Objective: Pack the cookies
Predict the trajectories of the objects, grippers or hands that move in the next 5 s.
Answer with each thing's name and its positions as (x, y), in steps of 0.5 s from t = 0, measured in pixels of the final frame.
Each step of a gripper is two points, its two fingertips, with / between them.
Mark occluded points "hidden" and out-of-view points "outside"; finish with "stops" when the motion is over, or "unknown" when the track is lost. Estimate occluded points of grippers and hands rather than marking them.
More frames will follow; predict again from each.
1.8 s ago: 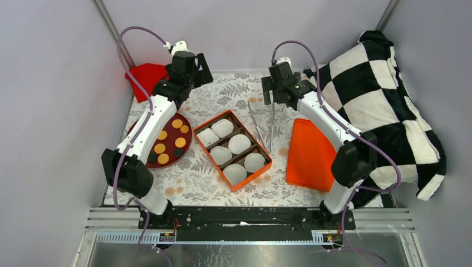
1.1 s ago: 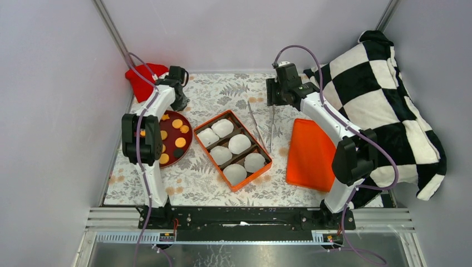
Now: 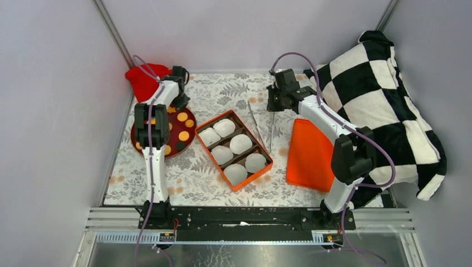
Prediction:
dark red round plate: (164, 132) (219, 93) (222, 91) stops
orange box with white paper cups: (234, 150) (235, 150) (232, 151) (225, 154) (211, 158) (209, 151) (207, 145) (207, 145) (207, 145) (202, 145) (190, 143)
round yellow cookie: (167, 127) (222, 92) (225, 91) stops
round yellow cookie: (140, 145) (202, 82) hidden hidden (213, 75) stops
robot's left gripper: (181, 109)/(181, 109) (239, 100)/(239, 100) (234, 106)/(234, 106) (220, 124)/(220, 124) (218, 134)/(218, 134) (226, 125)/(226, 125) (226, 112)/(226, 112) (208, 102)/(208, 102) (188, 153)/(188, 153) (179, 163)/(179, 163) (158, 150)/(158, 150)
robot's right gripper: (268, 109)/(268, 109) (268, 116)/(268, 116) (267, 145)/(267, 145) (247, 144)/(247, 144) (236, 161)/(236, 161) (233, 183)/(233, 183) (206, 182)/(206, 182) (223, 164)/(223, 164) (251, 142)/(251, 142) (257, 150)/(257, 150) (257, 149)/(257, 149)

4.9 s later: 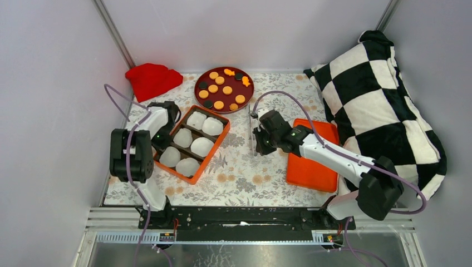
dark red round plate: (224, 90) (224, 90) (224, 90) (223, 89) (223, 89) (227, 93) (240, 110) (244, 116) stops
orange box with white paper cups: (191, 144) (185, 140) (179, 137) (179, 137) (179, 137) (179, 137) (180, 139) (183, 147) (188, 156) stops
metal tongs: (259, 130) (259, 130) (259, 130) (259, 130) (259, 130) (261, 132) (278, 141) (285, 145) (285, 144) (284, 141) (284, 122)
round yellow cookie: (227, 91) (227, 91) (227, 90) (226, 89) (226, 89) (230, 93) (243, 110) (248, 116) stops
round yellow cookie: (212, 89) (212, 89) (212, 88) (212, 87) (212, 87) (215, 91) (228, 107) (232, 113) (232, 114) (231, 113) hidden
round yellow cookie: (219, 80) (219, 80) (219, 80) (219, 79) (219, 79) (222, 83) (236, 100) (240, 105) stops
round yellow cookie: (213, 75) (213, 75) (213, 75) (213, 74) (213, 74) (216, 78) (229, 93) (233, 99) (233, 99) (232, 98) hidden
robot's left gripper: (159, 154)/(159, 154) (149, 128)/(149, 128) (180, 119)/(180, 119) (187, 120)/(187, 120) (196, 123)/(196, 123) (199, 123)/(199, 123) (207, 136)/(207, 136) (217, 145)/(217, 145) (230, 143)/(230, 143) (226, 137)/(226, 137) (228, 131)/(228, 131)
robot's right gripper: (257, 150)/(257, 150) (248, 130)/(248, 130) (234, 113)/(234, 113) (238, 117)/(238, 117) (235, 106)/(235, 106) (236, 109)/(236, 109) (250, 133)/(250, 133) (261, 133)/(266, 133) (274, 151)/(281, 150) (280, 151)/(280, 151) (279, 132)/(279, 132)

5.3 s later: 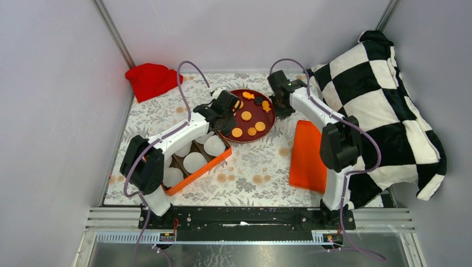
metal tongs: (283, 109) (303, 112) (300, 115) (286, 116) (286, 107) (291, 108) (296, 108) (296, 108) (296, 108) (296, 106) (293, 108)
flat orange lid: (316, 157) (315, 157) (312, 157) (305, 158) stops
robot's right gripper: (283, 118)/(283, 118) (303, 120)/(303, 120) (295, 123)/(295, 123) (282, 126)/(282, 126) (283, 115)/(283, 115) (284, 120)/(292, 119) (281, 114)/(300, 112) (287, 115)/(305, 114) (288, 113)/(299, 113) (290, 116)/(298, 116) (287, 109)/(297, 109)

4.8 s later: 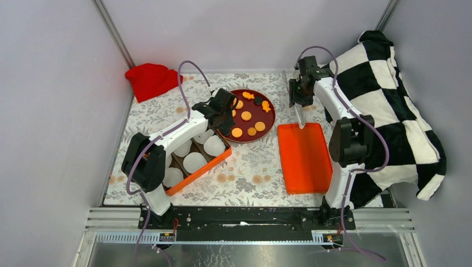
metal tongs: (296, 102) (289, 116) (279, 115) (268, 125) (260, 127) (254, 124) (243, 123) (223, 136) (218, 139) (218, 137) (234, 133)
round yellow cookie: (246, 116) (246, 116) (246, 116) (246, 116) (246, 116) (240, 114) (227, 112) (206, 128) (202, 131) stops
robot's left gripper: (230, 125)/(230, 125) (230, 125)/(230, 125) (228, 126)/(228, 126) (223, 124)/(223, 124) (208, 124)/(208, 124) (197, 127)/(197, 127) (175, 128)/(175, 128) (159, 123)/(159, 123) (161, 126)/(161, 126) (164, 125)/(164, 125) (167, 124)/(167, 124)
robot's right gripper: (290, 106)/(299, 107) (285, 121)/(295, 121) (280, 117)/(289, 116) (264, 133)/(273, 130) (259, 137)/(268, 133) (257, 135)/(265, 131) (244, 129)/(251, 125) (218, 149)/(224, 143) (221, 146)/(228, 141) (220, 144)/(227, 138) (233, 138)/(241, 131)

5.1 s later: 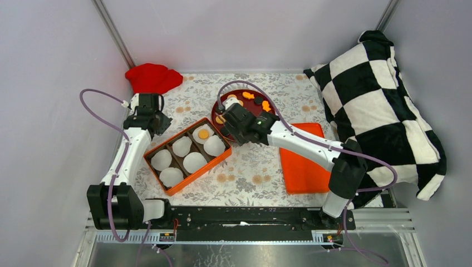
metal tongs: (240, 131) (248, 130) (244, 126) (247, 127) (236, 148) (235, 153) (234, 152) (242, 141) (252, 132) (254, 125) (248, 121)
round yellow cookie: hidden (231, 113) (230, 111) (232, 114) (215, 136) (217, 144) stops
robot's right gripper: (241, 137)/(249, 130) (249, 141)/(257, 136) (242, 131)/(249, 127) (246, 130)/(253, 127) (236, 155)/(243, 149) (237, 162)/(243, 156) (234, 160)/(243, 153) (237, 152)/(244, 145) (255, 144)/(263, 139) (253, 136)/(261, 132) (246, 126)/(254, 123)

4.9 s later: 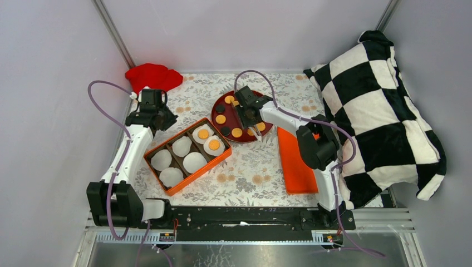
metal tongs: (248, 121) (251, 122) (207, 146) (202, 151) (199, 146) (225, 138) (260, 128) (246, 122) (242, 117) (245, 116) (223, 142)
round yellow cookie: (237, 104) (239, 109) (185, 135) (182, 146) stops
round yellow cookie: (229, 100) (229, 100) (229, 100) (229, 100) (229, 100) (229, 100) (229, 100) (229, 99) (231, 97) (232, 100) (202, 131)
robot's left gripper: (176, 120)/(176, 120) (171, 108)/(171, 108) (149, 103)/(149, 103) (146, 103)/(146, 103) (147, 103)/(147, 103) (150, 103)/(150, 103) (155, 103)/(155, 103) (155, 104)/(155, 104) (155, 104)/(155, 104) (155, 104)/(155, 104) (154, 100)/(154, 100)
robot's right gripper: (246, 126)/(253, 123) (248, 128)/(256, 125) (209, 152)/(215, 146) (204, 159)/(210, 153) (201, 154)/(208, 147) (223, 141)/(230, 135) (262, 138)/(270, 134) (243, 129)/(251, 126) (240, 120)/(247, 117) (242, 123)/(249, 121) (226, 141)/(233, 136)

